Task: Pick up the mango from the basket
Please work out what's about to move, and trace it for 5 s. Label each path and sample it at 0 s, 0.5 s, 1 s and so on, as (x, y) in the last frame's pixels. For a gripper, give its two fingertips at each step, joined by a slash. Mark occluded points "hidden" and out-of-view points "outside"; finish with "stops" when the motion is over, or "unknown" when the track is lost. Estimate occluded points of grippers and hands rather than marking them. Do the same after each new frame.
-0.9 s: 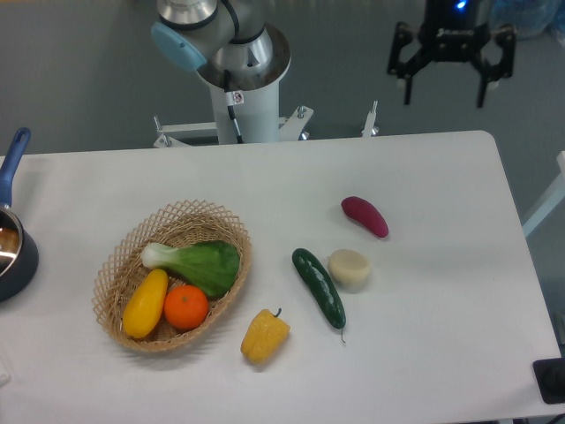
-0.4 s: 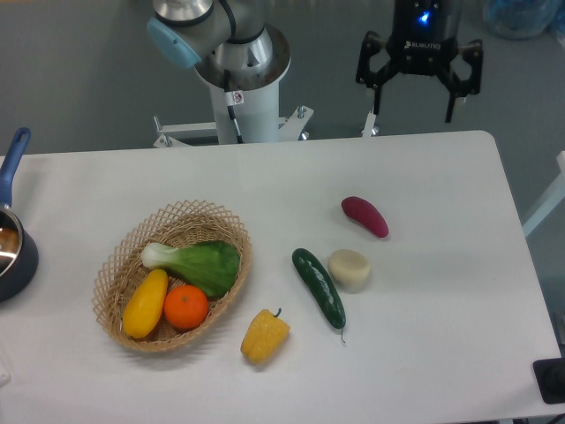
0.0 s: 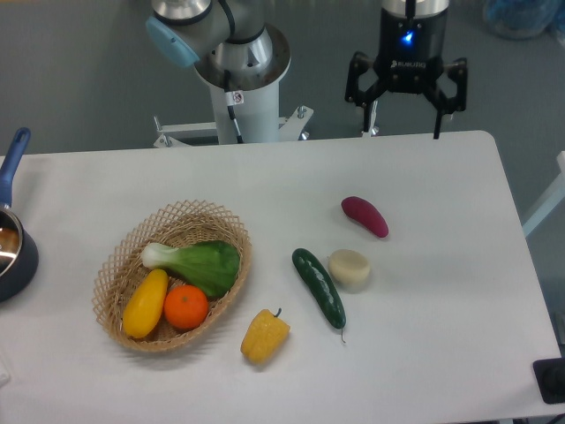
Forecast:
gripper: (438, 134)/(374, 130) (388, 163)/(327, 160) (312, 209)/(254, 197) (242, 256)/(189, 236) (204, 301)/(153, 282) (176, 317)/(129, 296) (177, 319)/(132, 299) (173, 322)/(129, 302) (172, 323)/(129, 303) (162, 319)/(131, 306) (152, 317)/(138, 311)

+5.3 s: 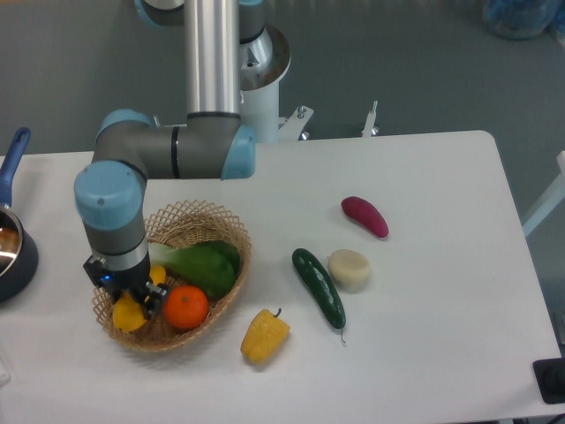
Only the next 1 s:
yellow mango: (139, 298) (189, 303) (302, 304)
gripper: (152, 313)/(140, 308) (220, 310)/(205, 306) (341, 312)/(325, 309)

